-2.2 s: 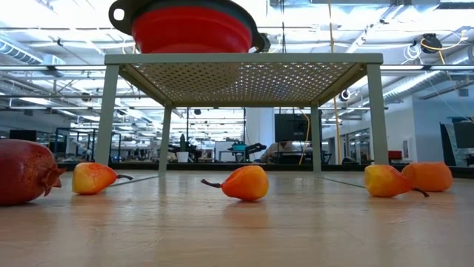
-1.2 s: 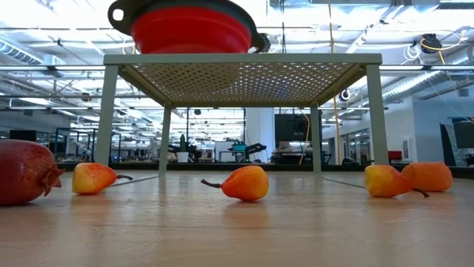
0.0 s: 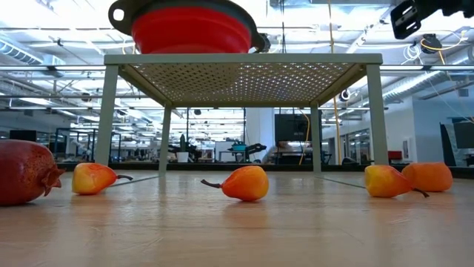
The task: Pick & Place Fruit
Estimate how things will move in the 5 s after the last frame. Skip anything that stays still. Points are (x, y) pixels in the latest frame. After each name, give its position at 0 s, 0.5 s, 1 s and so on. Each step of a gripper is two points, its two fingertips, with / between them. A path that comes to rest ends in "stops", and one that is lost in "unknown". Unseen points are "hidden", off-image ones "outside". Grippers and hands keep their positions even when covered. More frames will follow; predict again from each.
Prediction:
dark red pomegranate: (21, 172) (21, 172) (21, 172) (21, 172) (21, 172) (21, 172) (21, 172) (21, 172) (35, 101) (49, 31) hidden
robot's left gripper: outside outside outside (20, 58)/outside (40, 105)/outside (51, 145)/outside (44, 181)/outside (53, 180)/outside (26, 184)/outside outside outside

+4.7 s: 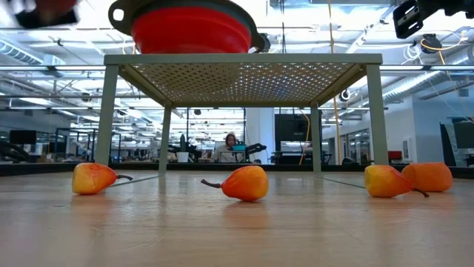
robot's left gripper: (62, 4)/outside outside outside outside outside outside outside outside outside outside (183, 15)/(185, 1)

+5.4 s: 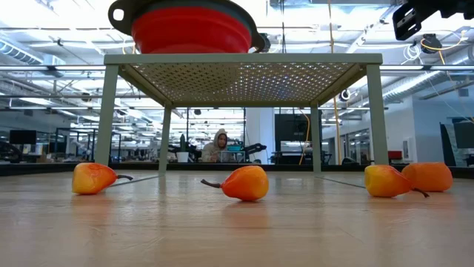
robot's left gripper: (167, 24)/(165, 8) (163, 34)/(160, 19) (163, 38)/(159, 19) (161, 26)/(157, 4) outside outside (152, 6)/(152, 5) outside (101, 1)/outside (91, 6)/(90, 5) (89, 6)/(89, 5)
robot's right gripper: outside outside outside outside outside outside (381, 15)/(381, 15) (382, 12)/(382, 12) (408, 16)/(408, 16) (451, 72)/(451, 72) (452, 96)/(450, 97)

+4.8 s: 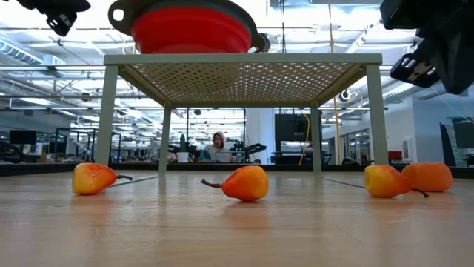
orange tangerine: (427, 177) (427, 177) (427, 177) (427, 177) (427, 177) (426, 177) (424, 177) (422, 177) (424, 157) (429, 109) (434, 61)
robot's left gripper: (89, 6)/(89, 6) (87, 4)/(87, 4) outside (82, 13)/(82, 13) (80, 27)/(80, 26) (83, 29)/(82, 28) stops
robot's right gripper: (455, 91)/(455, 91) (443, 99)/(436, 104) (445, 95)/(424, 109) (443, 93)/(418, 112) (432, 114)/(412, 130) (421, 136)/(404, 148) (423, 145)/(405, 156) (429, 178)/(409, 182) (425, 184)/(406, 187) (425, 176)/(417, 180) (464, 115)/(452, 129)

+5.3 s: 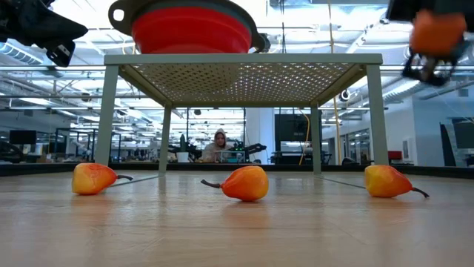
orange tangerine: (437, 33) hidden hidden hidden (328, 0) hidden hidden hidden hidden hidden hidden
robot's left gripper: (85, 29)/(85, 29) (85, 30)/(85, 29) (86, 30)/(84, 28) (87, 32)/(86, 30) (92, 22)/(91, 20) (92, 13)/(91, 11) (92, 18)/(91, 16) (92, 22)/(91, 20) (96, 16)/(95, 14) outside outside
robot's right gripper: (434, 15)/(422, 40) outside outside outside outside outside outside outside outside outside outside

